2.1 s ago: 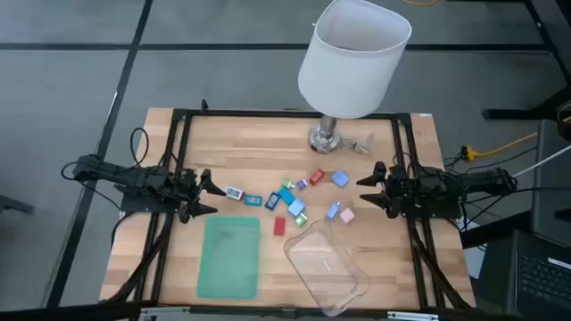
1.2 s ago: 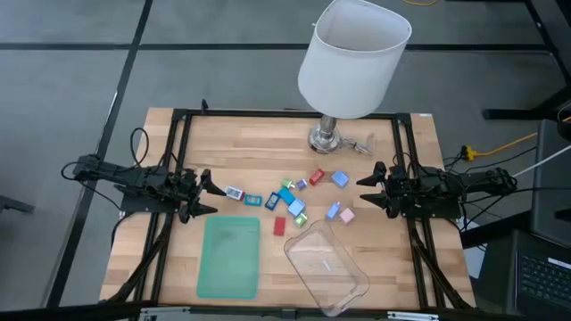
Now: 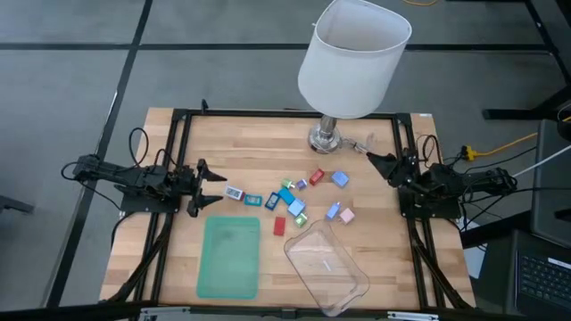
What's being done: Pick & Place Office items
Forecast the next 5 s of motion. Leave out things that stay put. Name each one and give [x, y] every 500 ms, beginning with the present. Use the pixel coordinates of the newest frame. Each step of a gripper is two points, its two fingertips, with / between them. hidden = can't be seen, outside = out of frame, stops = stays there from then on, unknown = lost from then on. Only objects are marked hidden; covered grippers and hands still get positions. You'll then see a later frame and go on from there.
robot's left gripper: [227, 180]/[225, 197] [210, 142]/[213, 153] [212, 146]/[210, 154] [209, 144]/[201, 149] [203, 141]/[191, 142] [213, 150]/[202, 151] [233, 148]/[235, 154] [255, 160]/[259, 172] [265, 165]/[270, 179] [263, 167]/[269, 181] [260, 168]/[265, 181]
robot's right gripper: [370, 157]/[368, 153] [387, 134]/[381, 136] [380, 105]/[388, 104] [378, 95]/[388, 93] [375, 98]/[386, 95] [374, 97]/[383, 95] [332, 145]/[339, 139] [330, 183]/[336, 172] [337, 212]/[339, 198] [345, 220]/[341, 205] [356, 223]/[352, 209]

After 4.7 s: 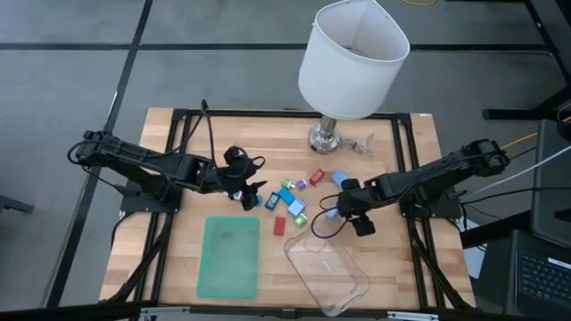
clear plastic container: [327, 267] [327, 267] [327, 267] [327, 267] [327, 267] [327, 267] [327, 267] [327, 267] [328, 260] [330, 253] [332, 250]
robot's left gripper: [261, 168]/[267, 181] [260, 168]/[265, 181] [260, 168]/[265, 181] [259, 167]/[264, 180] [259, 164]/[265, 177] [259, 150]/[265, 161] [274, 148]/[277, 159] [276, 141]/[279, 150] stops
robot's right gripper: [348, 222]/[344, 207] [354, 223]/[350, 209] [351, 222]/[345, 208] [348, 226]/[342, 213] [344, 215]/[342, 204] [340, 220]/[342, 211] [312, 233]/[313, 224] [326, 263]/[329, 253] [326, 259]/[330, 244] [329, 227]/[334, 215] [331, 206]/[338, 196]

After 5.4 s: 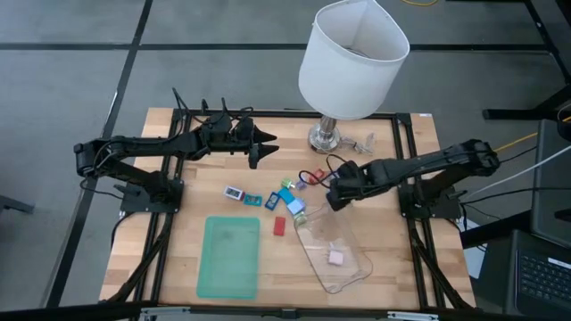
blue block: hidden [332, 202] [331, 202] [331, 200] [332, 200] [327, 196] [318, 185] [313, 183] [327, 215] [334, 230] [328, 230]
robot's left gripper: [277, 138]/[280, 147] [278, 142]/[280, 151] [277, 145]/[279, 154] [278, 148]/[279, 157] [278, 150]/[278, 159] [278, 150]/[278, 159] [277, 150]/[278, 159] [277, 150]/[278, 159] [278, 149]/[278, 158] [277, 140]/[280, 149] [278, 136]/[281, 143]
robot's right gripper: [340, 195]/[352, 189] [330, 197]/[343, 196] [332, 200]/[344, 200] [323, 189]/[335, 190] [324, 196]/[336, 196] [324, 198]/[335, 198] [317, 190]/[323, 190] [304, 175]/[308, 174] [320, 226]/[323, 222] [333, 228]/[338, 221] [334, 216]/[340, 205]

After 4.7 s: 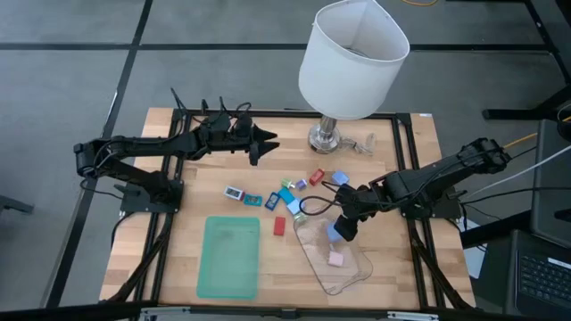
blue block: [335, 232] [323, 228] [323, 228] [323, 228] [323, 228] [323, 228] [323, 228] [323, 228] [323, 228] [323, 228] hidden
blue block: [340, 178] [340, 178] [340, 178] [340, 178] [339, 178] [338, 177] [334, 182] [339, 216] [340, 234] [332, 241] [323, 252]
robot's left gripper: [278, 135]/[280, 143] [280, 142]/[283, 150] [281, 145]/[284, 154] [281, 148]/[284, 157] [280, 149]/[283, 158] [281, 148]/[283, 157] [281, 146]/[284, 155] [282, 152]/[284, 161] [248, 156]/[251, 168] [227, 169]/[228, 179] [227, 174]/[229, 183]
robot's right gripper: [336, 227]/[343, 215] [337, 204]/[343, 194] [337, 186]/[346, 176] [336, 185]/[345, 175] [336, 185]/[343, 174] [334, 182]/[340, 176] [329, 186]/[334, 181] [333, 223]/[334, 217] [339, 244]/[342, 237] [328, 244]/[332, 239] [316, 248]/[325, 242]

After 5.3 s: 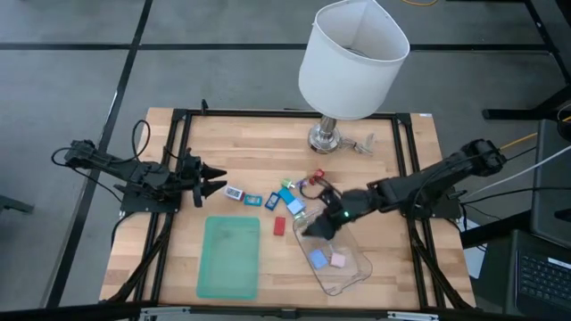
red eraser: [316, 177] [316, 177] [316, 177] [316, 177] [316, 177] [309, 180] [300, 183] [280, 192] [276, 221] [297, 255] [311, 256]
small purple sharpener: [302, 185] [302, 185] [302, 185] [302, 185] [302, 185] [295, 186] [287, 188] hidden hidden hidden hidden
robot's left gripper: [227, 173]/[228, 182] [227, 172]/[228, 181] [223, 161]/[227, 169] [223, 161]/[227, 168] [223, 161]/[227, 168] [223, 162]/[227, 169] [223, 161]/[227, 169] [223, 162]/[227, 170] [225, 166]/[228, 174] [227, 173]/[229, 181] [227, 171]/[229, 179]
robot's right gripper: [302, 233]/[307, 226] [298, 190]/[304, 177] [314, 181]/[308, 168] [318, 176]/[313, 162] [320, 182]/[315, 168] [317, 183]/[315, 175] [310, 188]/[310, 183] [274, 191]/[275, 185] [275, 220]/[274, 215] [301, 267]/[300, 262] [326, 257]/[326, 249]

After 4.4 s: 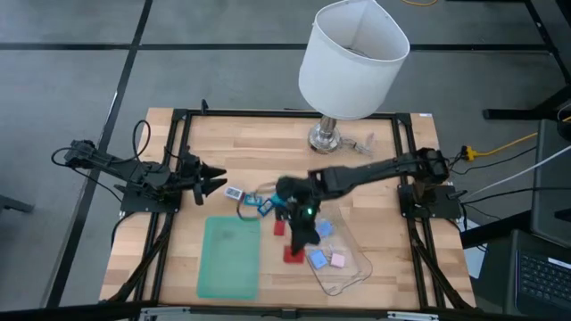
pink block: [338, 260] [338, 260] [338, 260] [338, 260] [339, 260] [339, 260] [339, 260] [349, 244] [365, 216] [369, 214] [370, 214]
blue block: [318, 259] hidden hidden hidden hidden [318, 259] [318, 259] [326, 247] [340, 226] [342, 219] [343, 218]
red eraser: [294, 255] [308, 256] [323, 257] [329, 258] [329, 257] [329, 257] [329, 257] [341, 245] [360, 225] stops
clear plastic container: [333, 250] [333, 250] [333, 250] [333, 250] [333, 250] [333, 250] [333, 250] [339, 234] [349, 209] [352, 204] [353, 203]
robot's left gripper: [227, 172]/[229, 181] [227, 172]/[229, 180] [227, 172]/[228, 179] [229, 178]/[231, 186] [231, 188]/[231, 197] stops
robot's right gripper: [294, 256]/[293, 252] [326, 260]/[325, 253] [323, 259]/[325, 241] [293, 239]/[304, 228] [262, 237]/[265, 235] [284, 256]/[284, 256] [297, 255]/[297, 255] [313, 249]/[313, 249] [316, 237]/[316, 237] [319, 223]/[319, 223] [296, 220]/[298, 217]

